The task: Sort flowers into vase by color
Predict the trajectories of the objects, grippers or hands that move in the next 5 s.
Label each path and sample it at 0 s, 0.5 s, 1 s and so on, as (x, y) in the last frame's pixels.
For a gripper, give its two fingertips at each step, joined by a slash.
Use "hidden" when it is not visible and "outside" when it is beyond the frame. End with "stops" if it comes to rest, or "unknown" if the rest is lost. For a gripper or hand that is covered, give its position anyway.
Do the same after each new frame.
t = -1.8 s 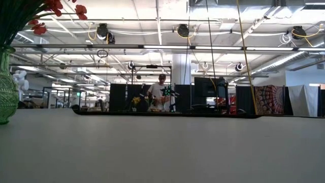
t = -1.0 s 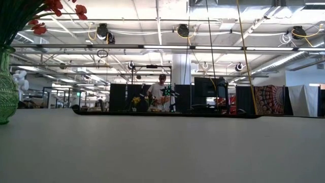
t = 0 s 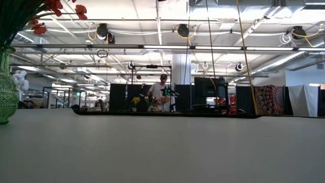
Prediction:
robot's left gripper: outside outside outside outside outside (58, 5)/outside (56, 15)/(46, 10) (56, 19)/(45, 16) (46, 30)/(32, 26) (45, 35)/(32, 32) (36, 35)/(20, 33)
robot's right gripper: outside outside outside/(107, 4) outside/(106, 4) outside/(107, 4) outside stops

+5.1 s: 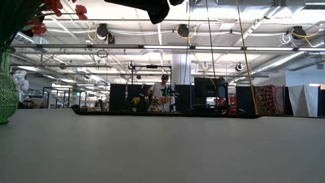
robot's left gripper: (33, 36)/(17, 34) (13, 43)/outside (8, 43)/outside (27, 6)/outside (25, 2)/outside stops
robot's right gripper: outside outside outside outside outside outside outside outside outside/(22, 1) outside/(26, 20) outside

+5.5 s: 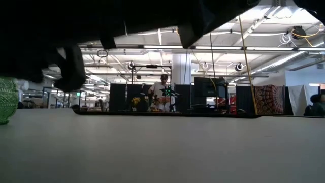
robot's right gripper: outside outside outside outside outside outside outside outside outside outside/(0, 98) (121, 85)/(121, 85)

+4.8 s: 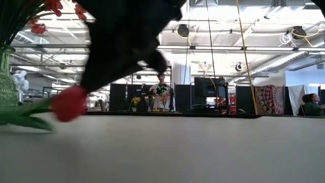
red tulip with green stem: (45, 109) (123, 72) (201, 35) (183, 25) (160, 29) (146, 31) (145, 30) (145, 29) (132, 23) (119, 17) (108, 12)
robot's left gripper: (26, 2)/outside (26, 2)/outside (26, 2)/outside (26, 2)/outside (26, 2)/outside (26, 2)/outside outside outside outside outside outside
robot's right gripper: (76, 94)/(76, 94) (183, 66)/(183, 66) (212, 14)/(212, 14) outside outside outside outside outside outside outside outside

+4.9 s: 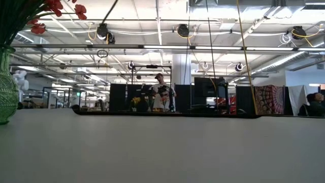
red tulip with green stem: (109, 12) (106, 13) (105, 13) (102, 11) (98, 9) (94, 7) hidden hidden hidden hidden hidden

